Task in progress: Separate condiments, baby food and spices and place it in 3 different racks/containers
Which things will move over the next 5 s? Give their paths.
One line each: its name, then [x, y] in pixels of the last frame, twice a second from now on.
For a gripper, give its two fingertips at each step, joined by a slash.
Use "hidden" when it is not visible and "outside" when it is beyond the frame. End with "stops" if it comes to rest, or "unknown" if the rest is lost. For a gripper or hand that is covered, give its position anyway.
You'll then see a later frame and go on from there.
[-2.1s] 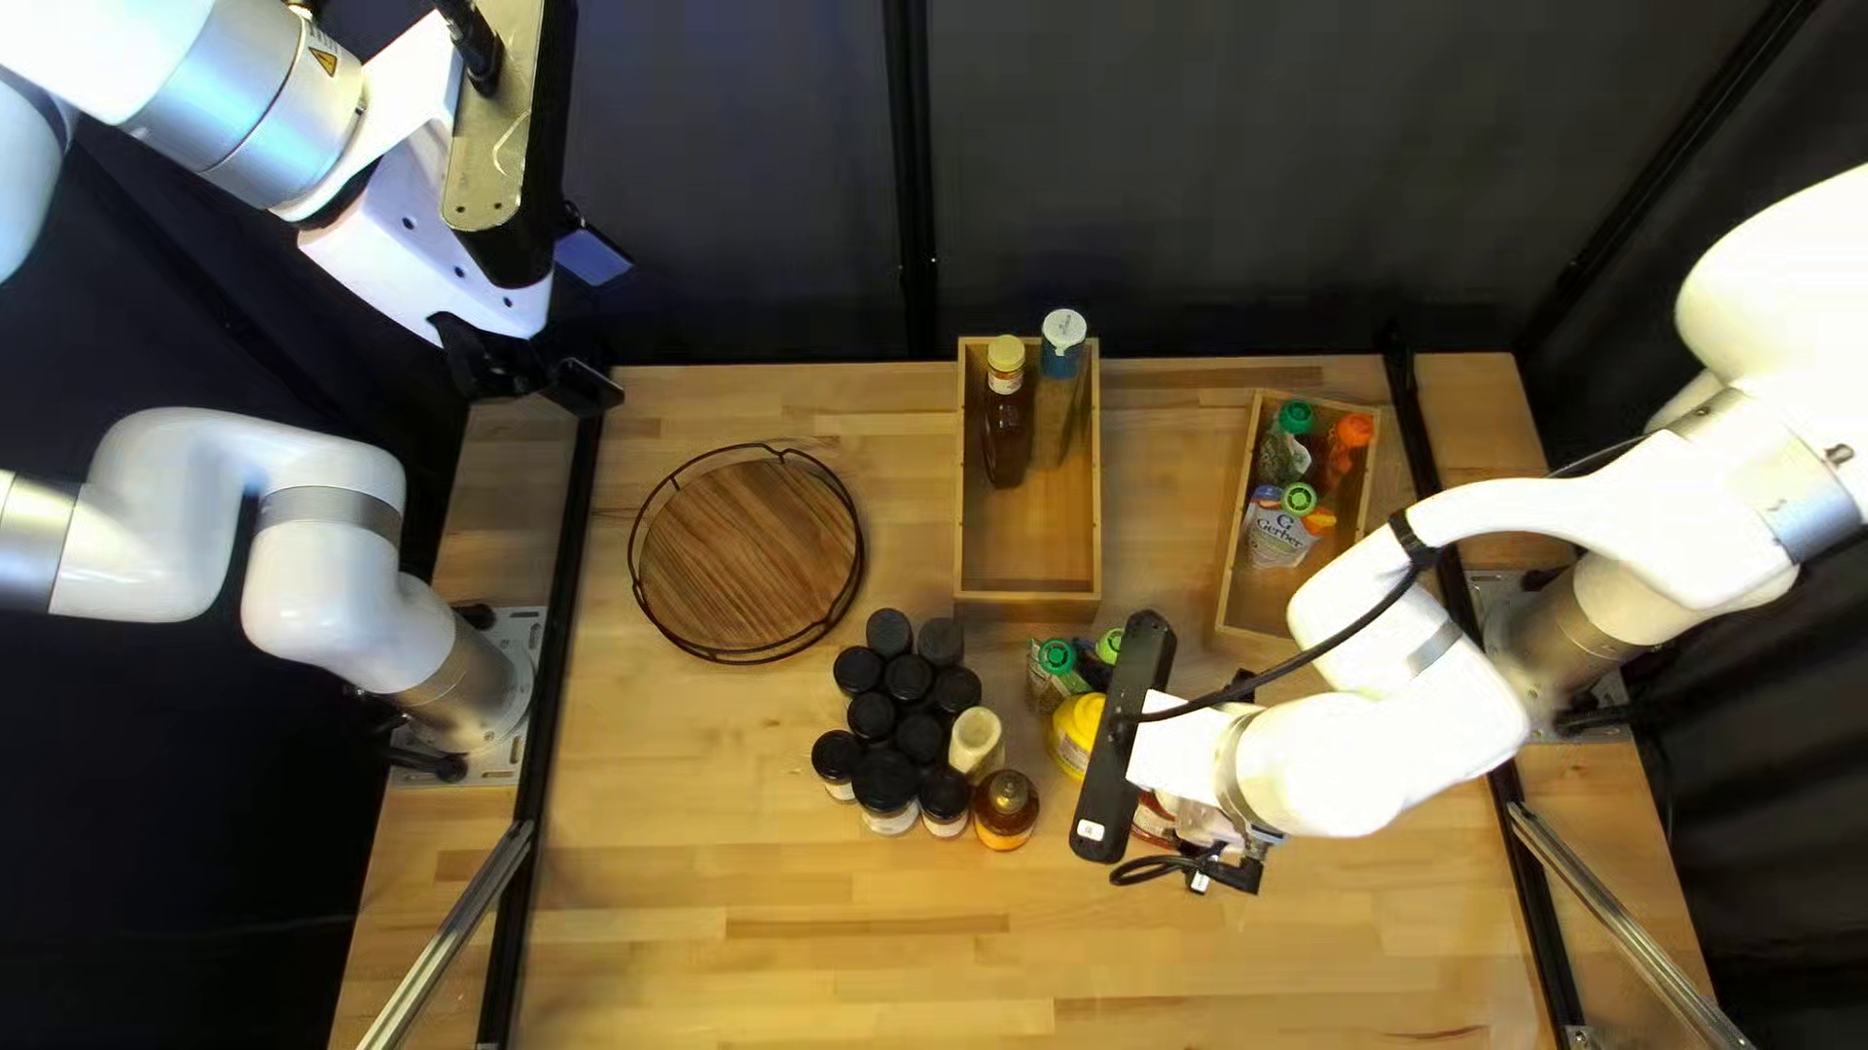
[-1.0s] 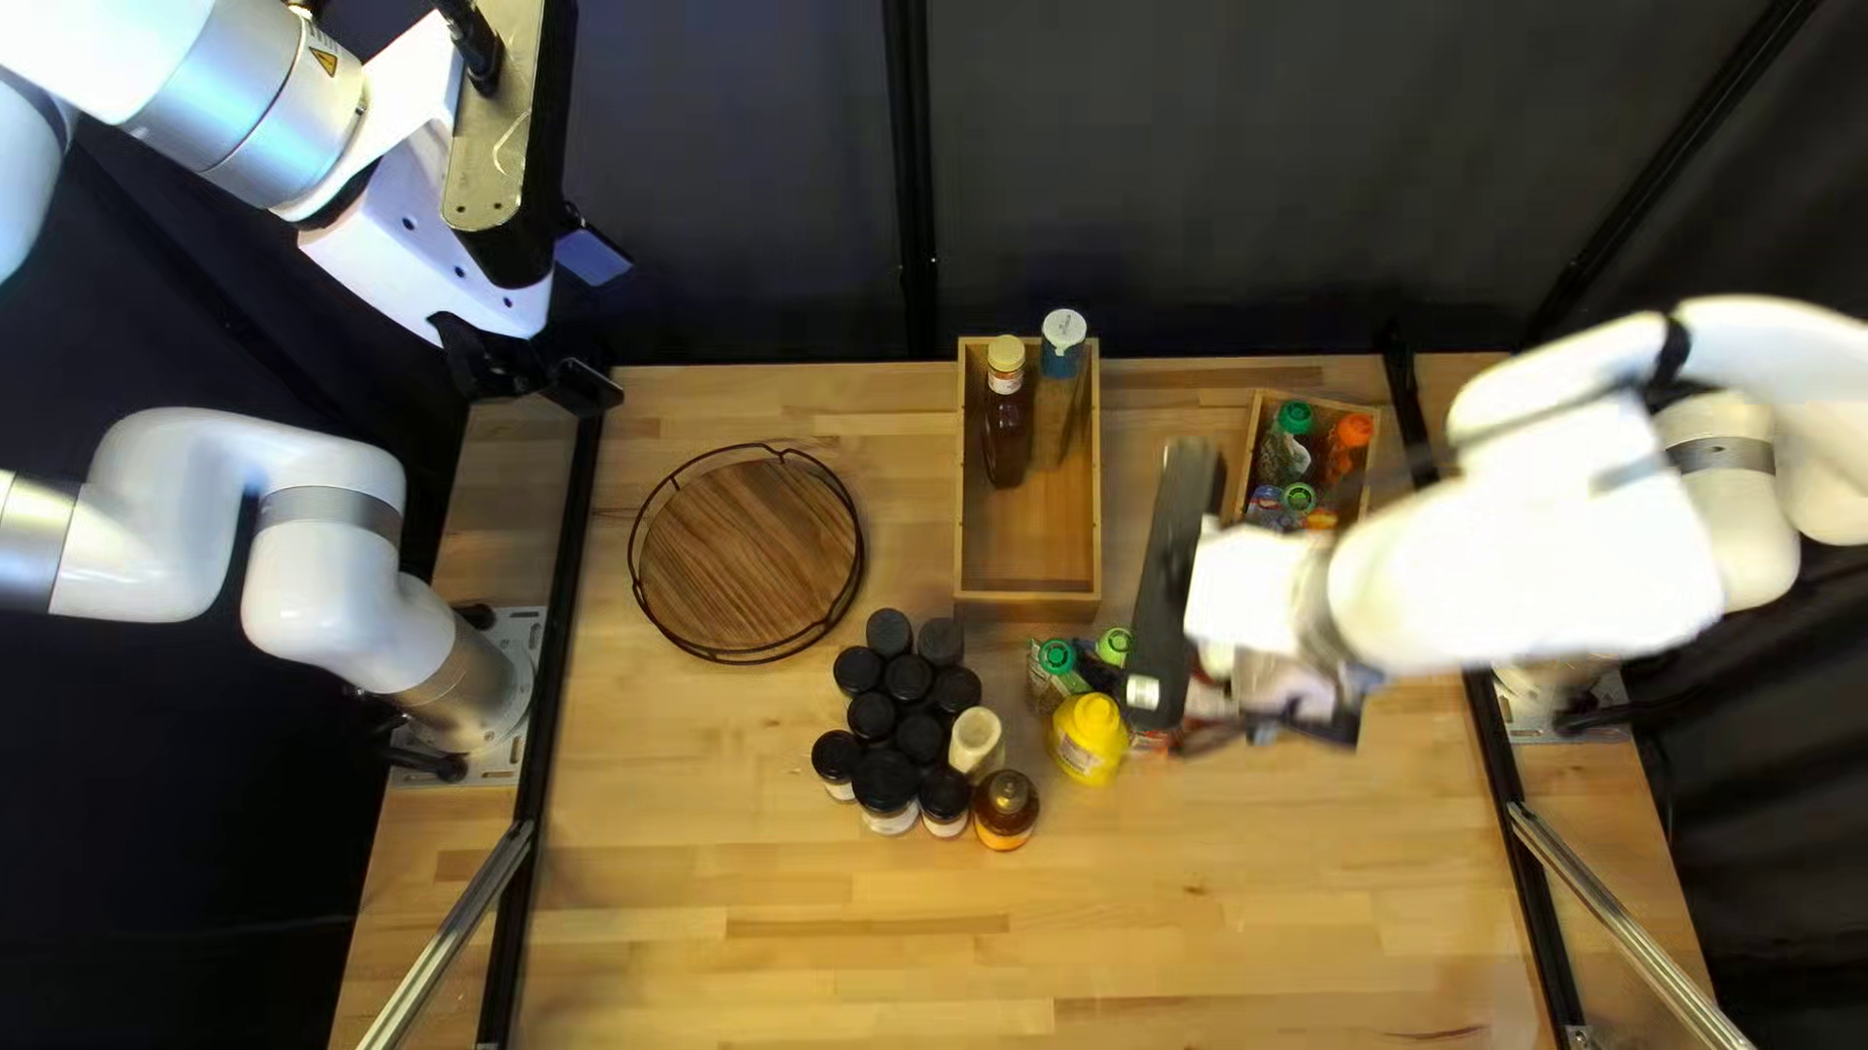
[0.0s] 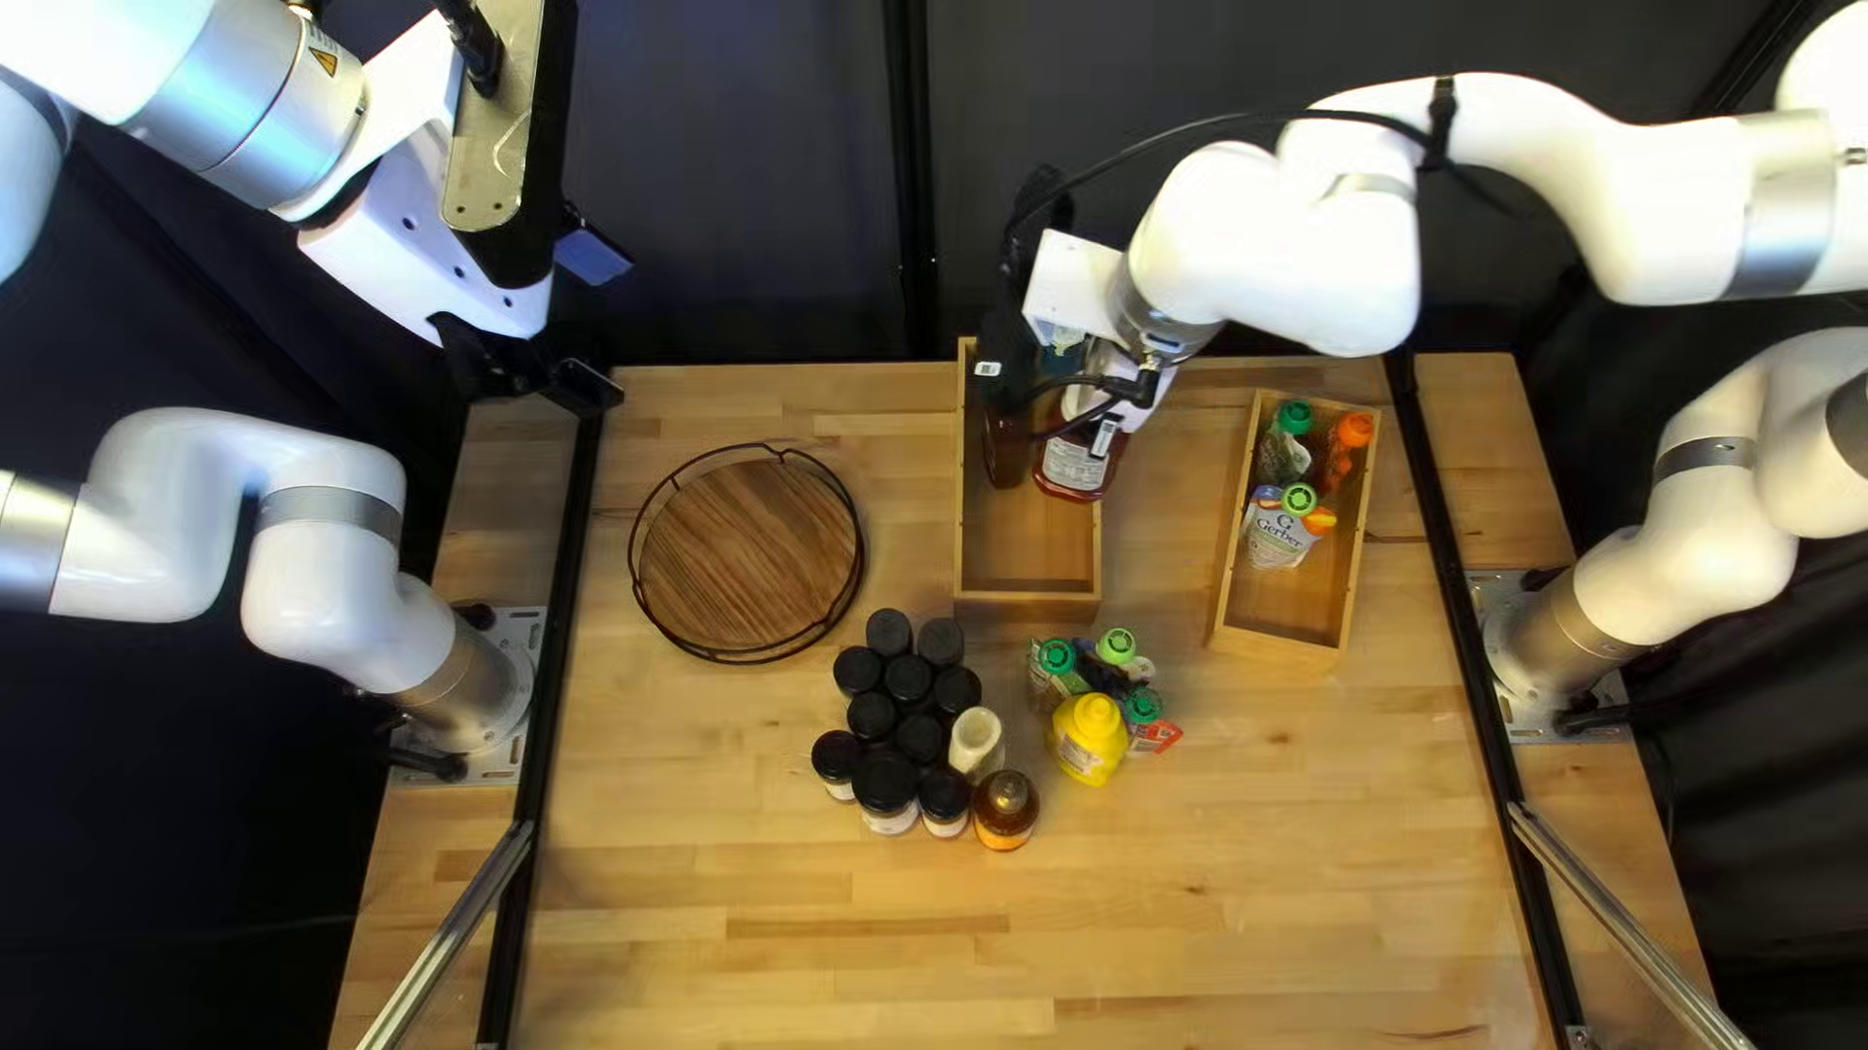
red ketchup bottle: [1083, 438] [1070, 449] [1059, 461] [1057, 473] [1054, 486] stops
right gripper: [1083, 417]/[1097, 376] [1068, 432]/[1079, 391] [1056, 446]/[1064, 405] [1054, 459]/[1058, 418] [1051, 471]/[1053, 431] [1047, 482]/[1047, 438] [1050, 499]/[1049, 436] [1091, 584]/[1091, 502] [1138, 699]/[1146, 619] [1136, 747]/[1157, 673] [1133, 728]/[1149, 694]

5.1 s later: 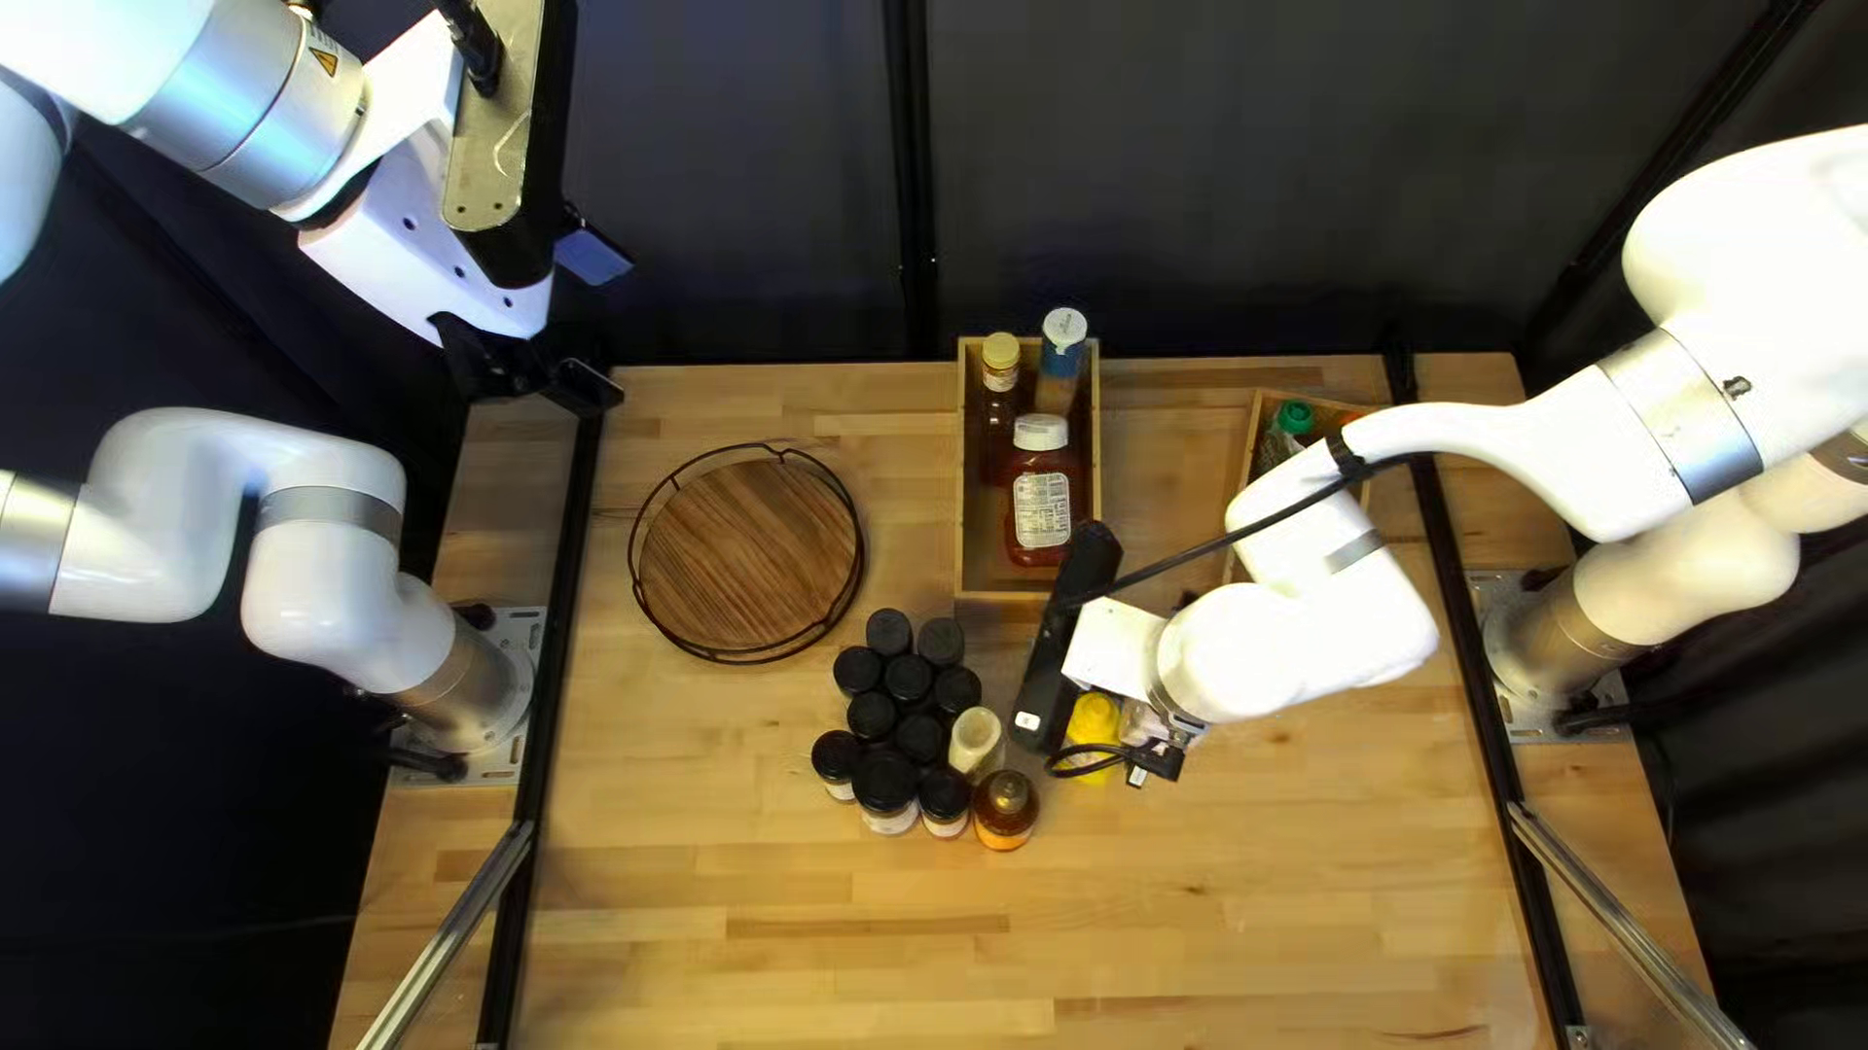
red baby food pouch: hidden hidden [1278, 624] [1288, 586] [1302, 562] [1311, 559] [1311, 569] hidden hidden [1311, 569] hidden
blue baby food pouch: hidden hidden [1112, 668] [1112, 668] [1112, 668] [1112, 668] [1112, 668] [1112, 668] [1112, 668] [1112, 668] [1149, 657]
right gripper: [1132, 723]/[1147, 697] [1160, 720]/[1172, 693] [1262, 627]/[1276, 601] [1295, 568]/[1309, 544] [1310, 542]/[1325, 518] [1316, 545]/[1334, 515] [1289, 583]/[1320, 523] [1212, 657]/[1231, 590] [1154, 678]/[1142, 611] [1125, 660]/[1113, 632] [1173, 643]/[1165, 617]

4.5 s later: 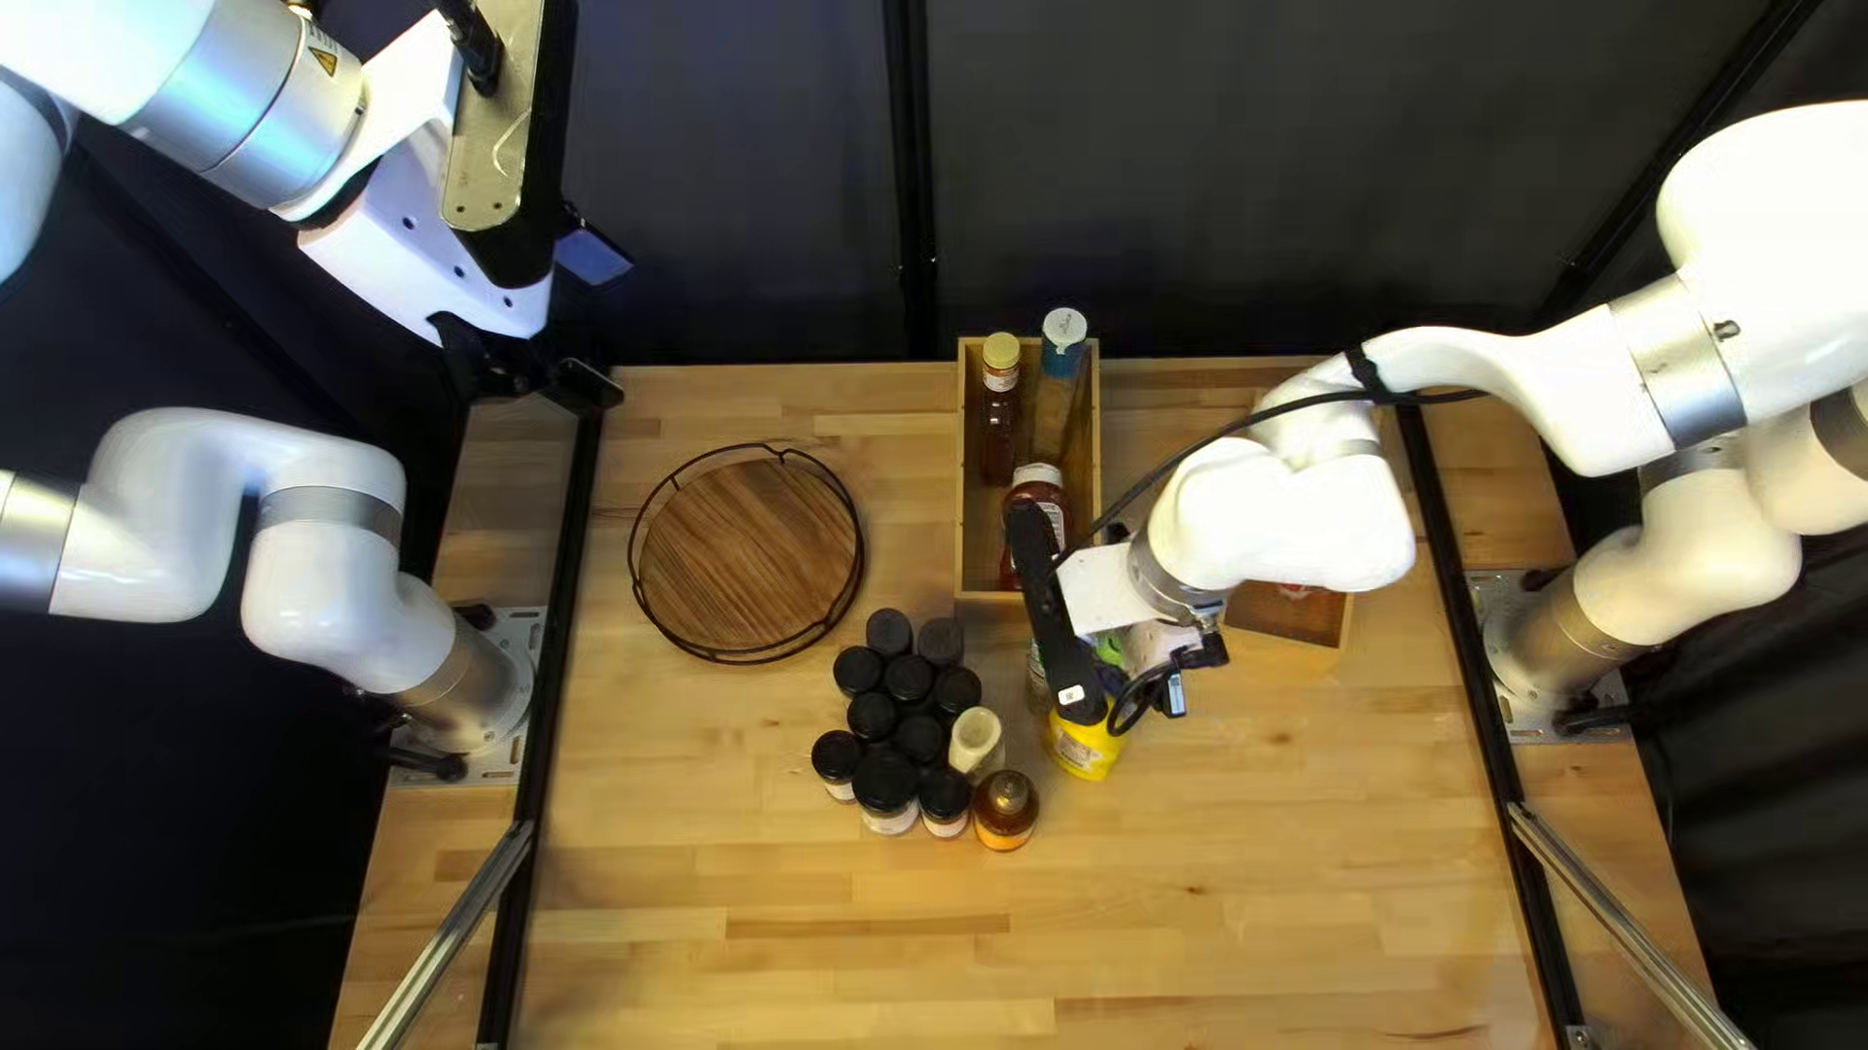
blue baby food pouch: [1112, 668] [1150, 657] [1220, 624] [1273, 571] [1275, 560] [1273, 560] [1270, 560] hidden hidden hidden [1270, 560]
pale pouch with green cap: [1054, 677] [1054, 677] [1054, 677] [1054, 677] [1054, 677] [1054, 677] [1054, 677] [1054, 677] [1059, 673] [1090, 647] [1121, 621]
right gripper: [1124, 659]/[1112, 633] [1175, 643]/[1167, 617] [1252, 607]/[1249, 580] [1300, 553]/[1305, 527] [1299, 540]/[1308, 513] [1249, 575]/[1268, 528] [1200, 610]/[1229, 543] [1092, 648]/[1130, 587] [1043, 674]/[1079, 624] [1085, 640]/[1110, 604] [1127, 607]/[1141, 583]

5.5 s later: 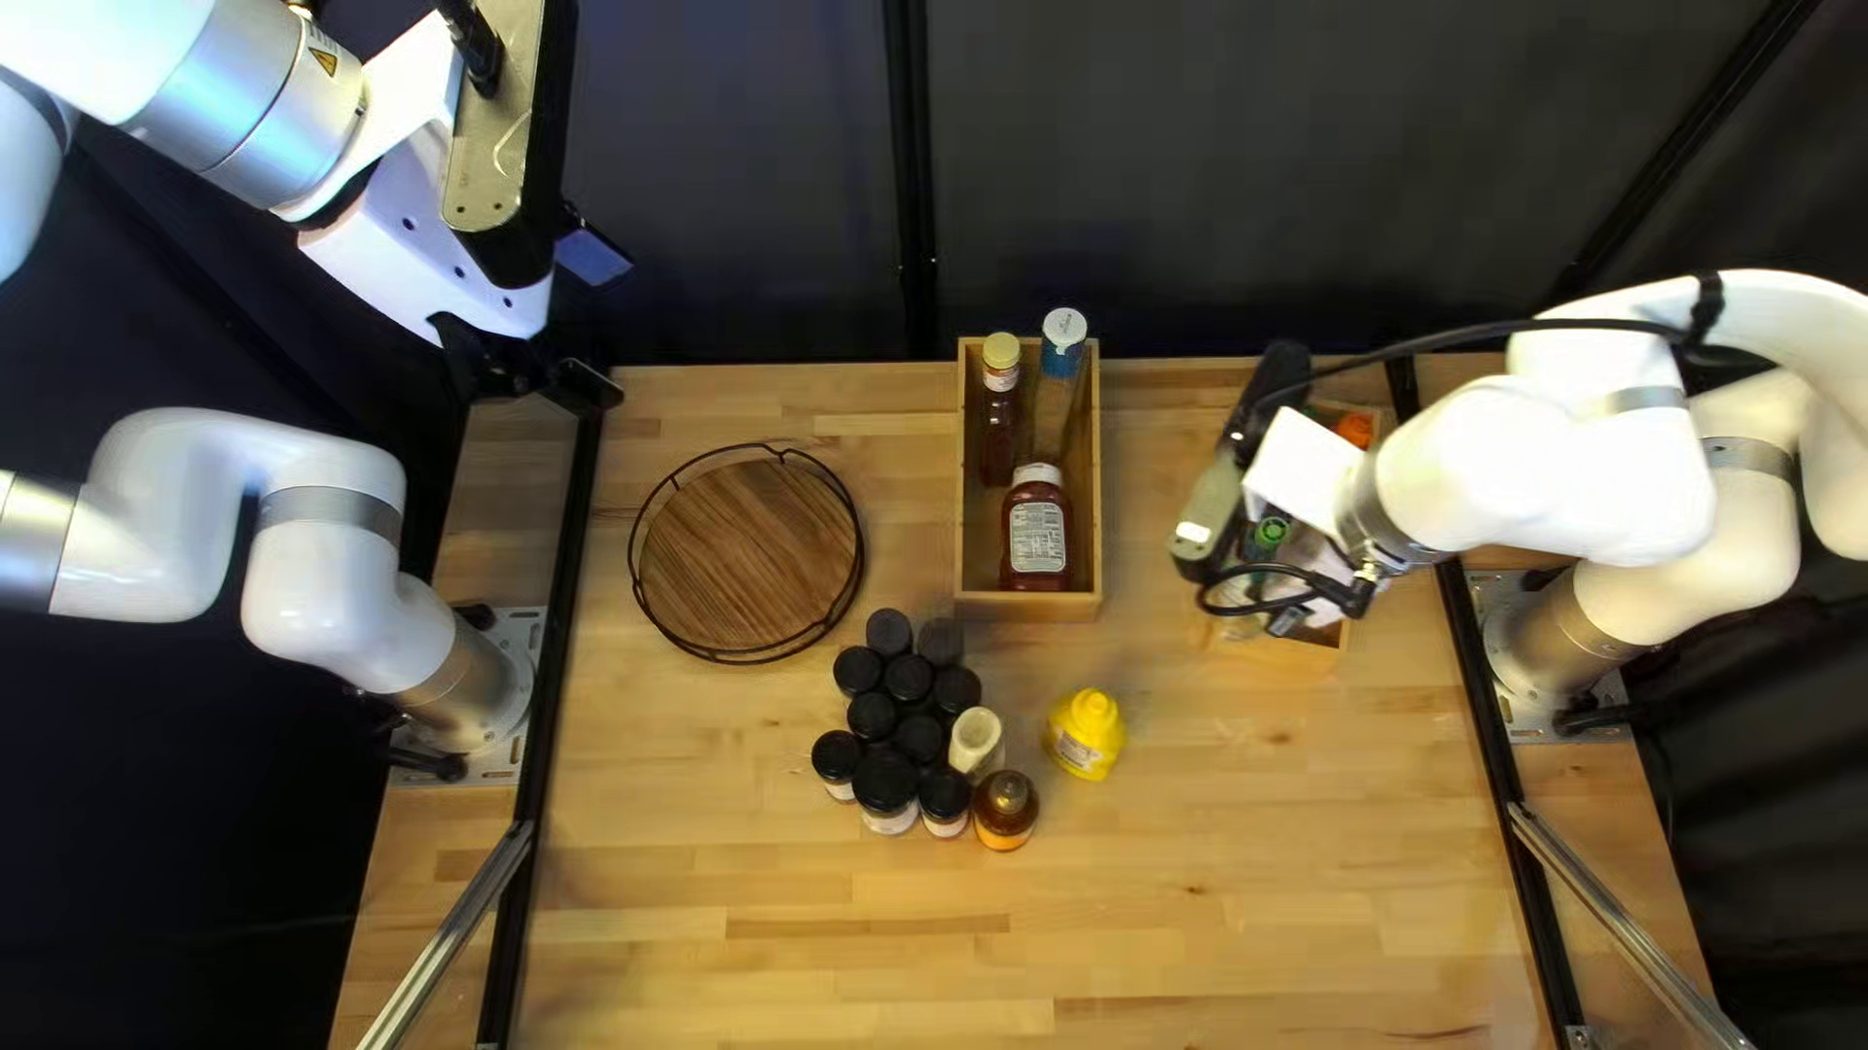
pale pouch with green cap: [1243, 604] [1277, 594] [1292, 595] [1299, 598] hidden hidden hidden hidden hidden hidden [1305, 598]
yellow mustard bottle: [1086, 735] [1086, 735] [1086, 735] [1086, 735] [1086, 735] [1086, 735] [1086, 735] [1086, 735] [1086, 708] [1088, 641] [1067, 575]
right gripper: [1258, 589]/[1273, 566] [1297, 582]/[1309, 556] [1312, 591]/[1324, 564] [1310, 607]/[1323, 576] [1263, 638]/[1284, 585] [1201, 685]/[1228, 615] [1111, 755]/[1141, 685] [1081, 750]/[1110, 688] [1078, 704]/[1100, 659] [1086, 627]/[1108, 584] [1068, 551]/[1092, 514]

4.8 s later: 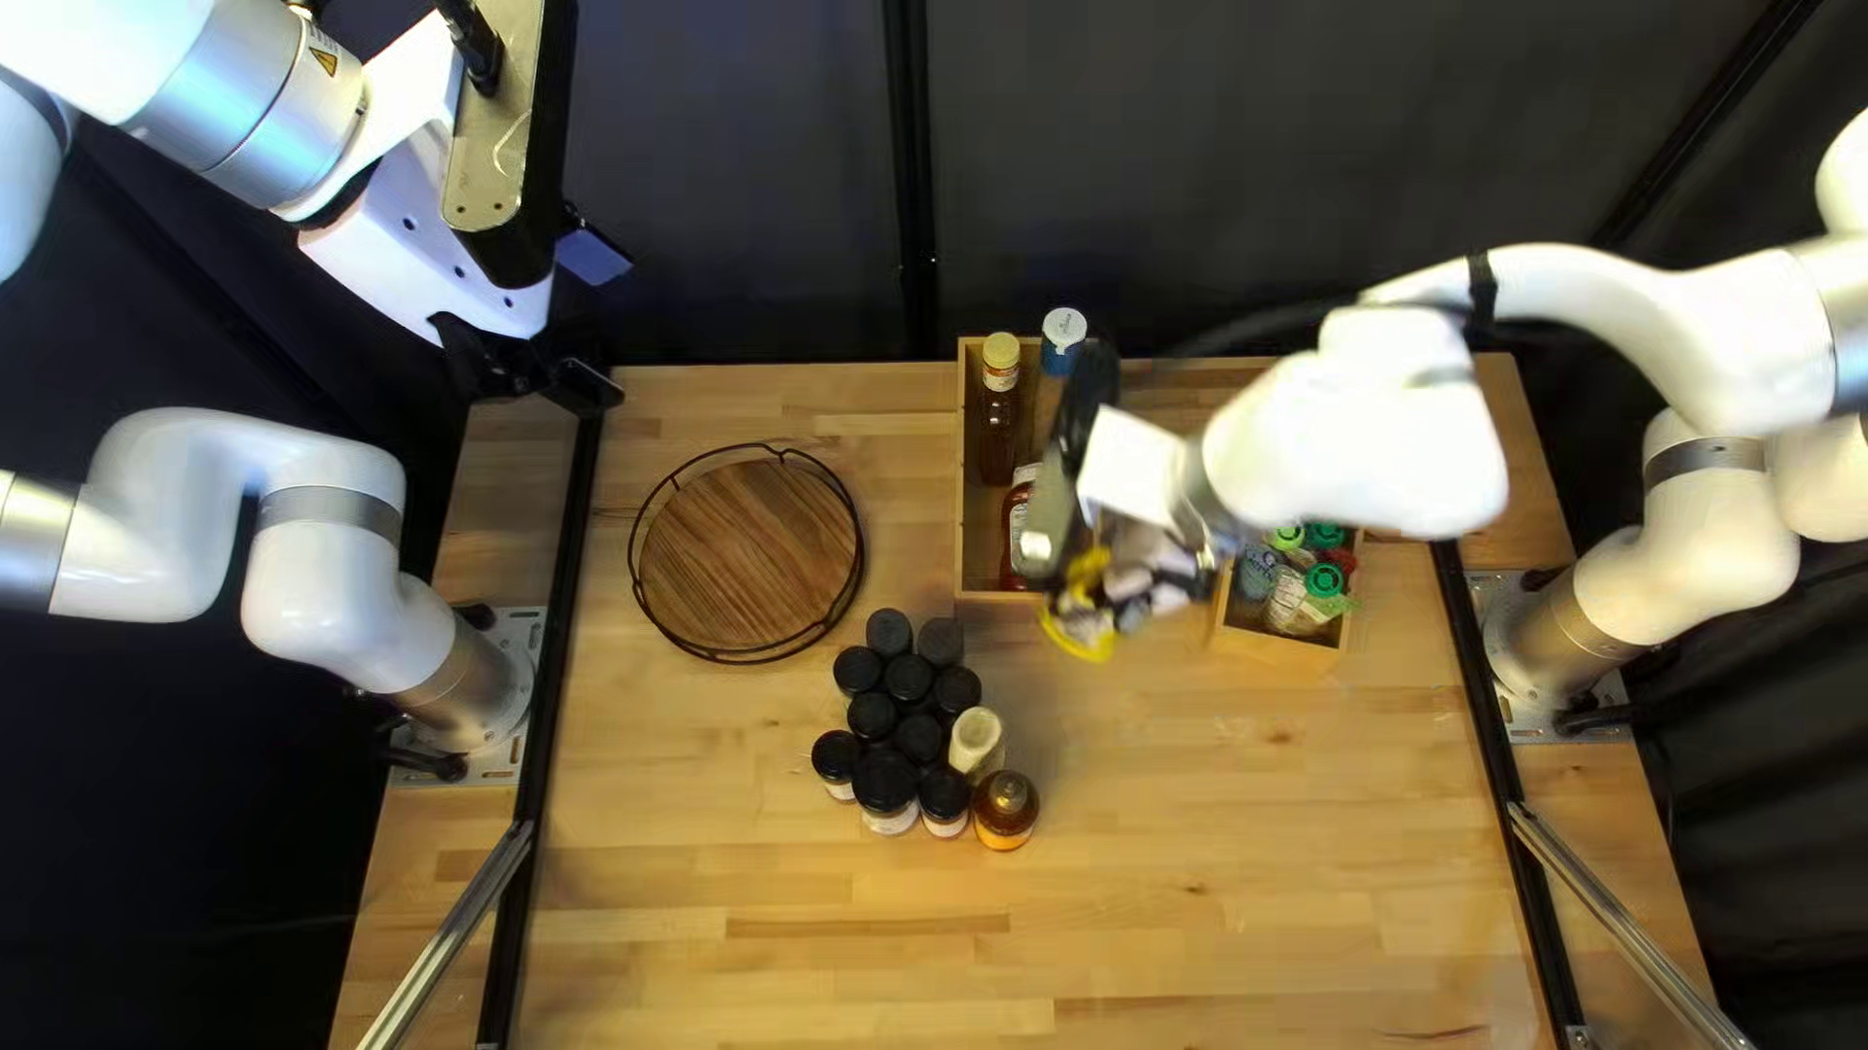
yellow mustard bottle: [1089, 601] [1034, 537] [1000, 497] [998, 494] [995, 490] [998, 493] [996, 507] stops
right gripper: [1092, 580]/[1112, 540] [1033, 508]/[1061, 476] [996, 464]/[1030, 439] [991, 465]/[1029, 444] [986, 467]/[1027, 449] [984, 467]/[1027, 446] [977, 473]/[1040, 444] [983, 546]/[1047, 504] [983, 707]/[1034, 650] [981, 793]/[1023, 738] [987, 808]/[1020, 763]

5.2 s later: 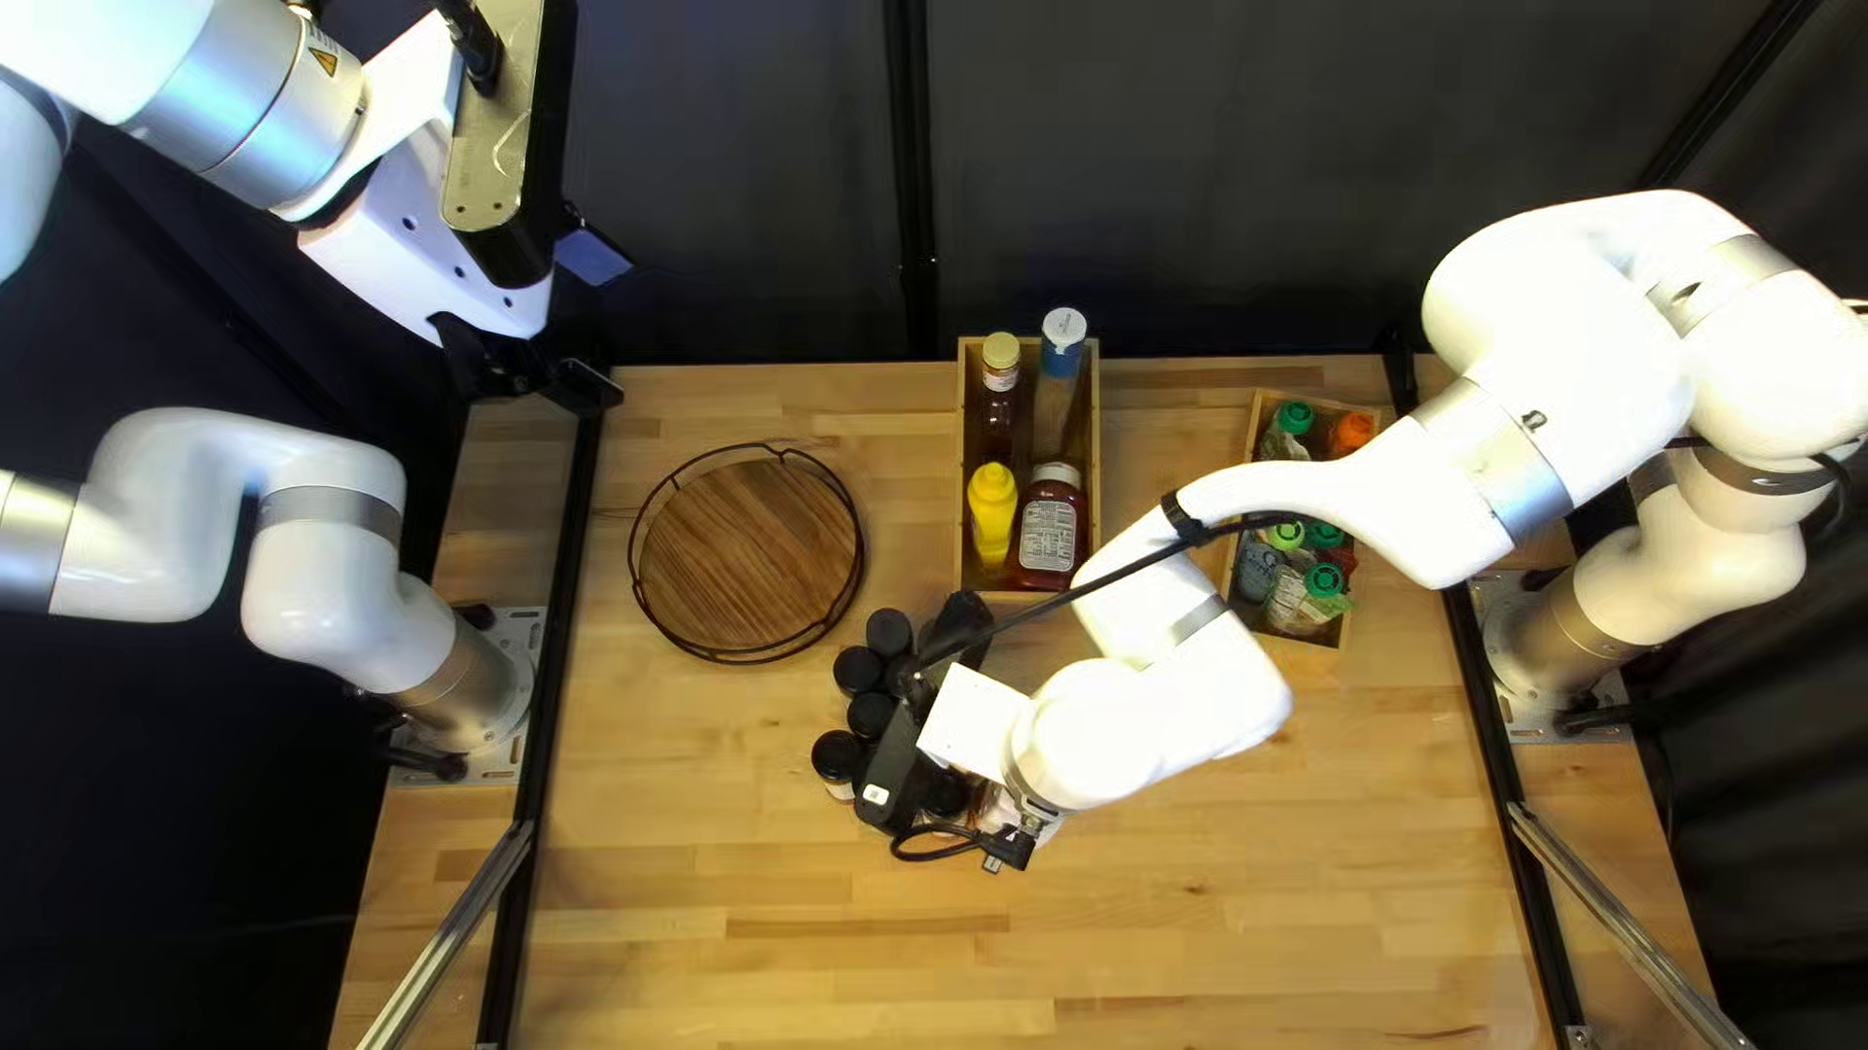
amber honey bottle: [1004, 811] [1020, 705] [1035, 600] [1011, 537] [992, 537] [992, 538] [990, 542] [989, 543] [989, 544] [989, 545] hidden
right gripper: [989, 814]/[1019, 773] [1009, 699]/[1038, 660] [1029, 585]/[1058, 546] [1002, 520]/[1034, 485] [981, 524]/[1013, 489] [979, 530]/[1012, 494] [976, 535]/[1010, 498] [968, 561]/[994, 513] [959, 593]/[974, 531] [952, 622]/[951, 552] [952, 638]/[918, 584]

